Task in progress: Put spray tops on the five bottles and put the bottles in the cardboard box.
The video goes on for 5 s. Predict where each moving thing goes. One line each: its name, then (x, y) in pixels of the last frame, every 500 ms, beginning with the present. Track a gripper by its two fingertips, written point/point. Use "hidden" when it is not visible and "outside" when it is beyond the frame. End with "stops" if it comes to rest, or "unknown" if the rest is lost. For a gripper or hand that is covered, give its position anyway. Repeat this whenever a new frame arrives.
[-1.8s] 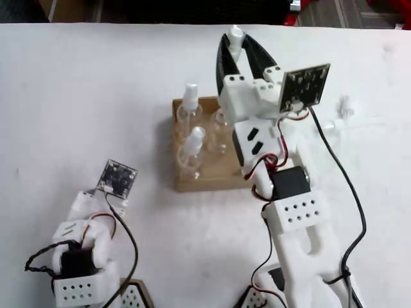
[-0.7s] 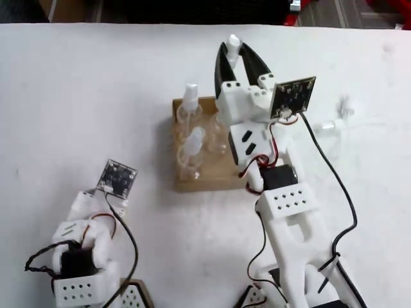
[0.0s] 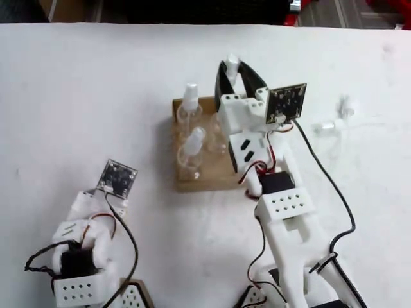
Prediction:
white spray top: (232, 69) (231, 83) (231, 95) (234, 108) (233, 113) (232, 115) (230, 118) (230, 120) stops
right gripper: (223, 62)/(240, 62) (223, 75)/(239, 75) (222, 87)/(238, 87) (225, 97)/(246, 94) (230, 89)/(248, 87) (236, 77)/(247, 77) (240, 74)/(247, 75) (236, 107)/(244, 107) (236, 109)/(244, 109) (234, 111)/(242, 111) (232, 111)/(240, 111)

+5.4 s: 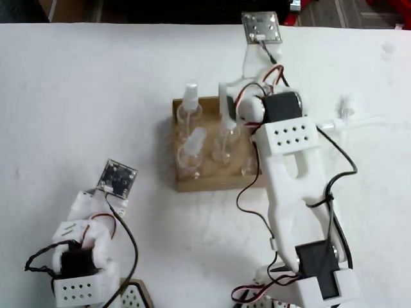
white spray top: (333, 126) hidden (333, 126) (333, 126) hidden hidden (323, 163) (323, 163) hidden hidden hidden
right gripper: (233, 107)/(241, 107) (307, 80)/(316, 81) (347, 98)/(363, 101) (339, 114)/(358, 119) (337, 122)/(355, 127) (335, 131)/(353, 136) (335, 139)/(352, 142) (333, 134)/(350, 134) (316, 136)/(332, 133) (306, 133)/(322, 128) (307, 133)/(319, 128)

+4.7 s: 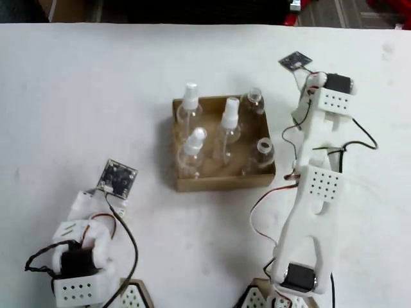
white spray top: hidden hidden hidden hidden hidden (340, 64) (284, 27) (261, 18) (255, 24) (252, 30) (250, 43)
right gripper: (303, 131)/(319, 126) (310, 134)/(320, 130) (343, 107)/(354, 106) (386, 59)/(394, 60) (381, 50)/(397, 53) (328, 50)/(354, 51) (273, 15)/(296, 14) (249, 7)/(270, 5) (244, 15)/(263, 12) (242, 20)/(260, 16) (240, 31)/(256, 27)

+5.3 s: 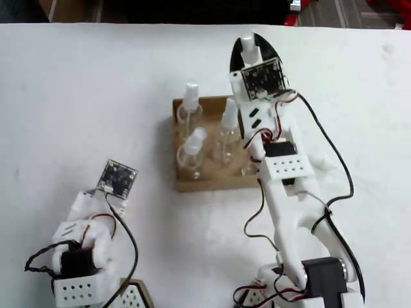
white spray top: (249, 51) (250, 68) (254, 83) (255, 98) hidden (254, 101) stops
right gripper: (240, 38)/(255, 34) (241, 56)/(257, 53) (246, 69)/(264, 66) (250, 69)/(279, 64) (276, 65)/(308, 62) (363, 107)/(387, 112) (375, 165)/(384, 170) (368, 194)/(373, 198) (365, 201)/(370, 205) stops

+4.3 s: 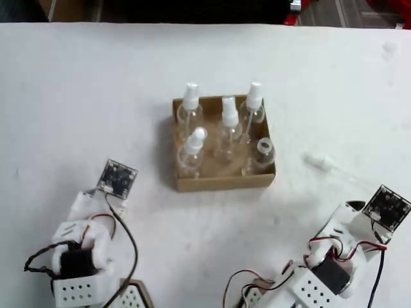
right gripper: (365, 203)/(370, 207) (365, 203)/(370, 207) (364, 202)/(369, 207) (364, 202)/(369, 207) (370, 199)/(375, 204) (376, 196)/(380, 201) (366, 184)/(387, 188) (354, 172)/(387, 174) (345, 165)/(378, 162) (337, 158)/(368, 150) (329, 156)/(358, 142)

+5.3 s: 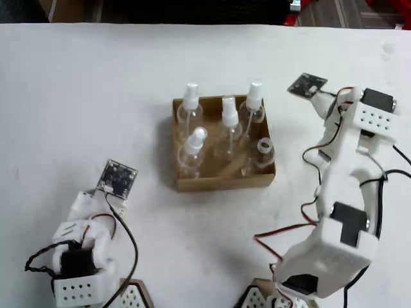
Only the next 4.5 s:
white spray top: (323, 163) (323, 163) (323, 163) (323, 164) (323, 164) hidden hidden (344, 122) (351, 105) (344, 73)
right gripper: (325, 158)/(350, 142) (319, 164)/(340, 146) (313, 170)/(333, 152) (313, 170)/(327, 155) (316, 167)/(326, 155) (327, 146)/(344, 139) (339, 126)/(361, 124) (331, 111)/(354, 109) (338, 92)/(369, 98) (333, 62)/(359, 71)

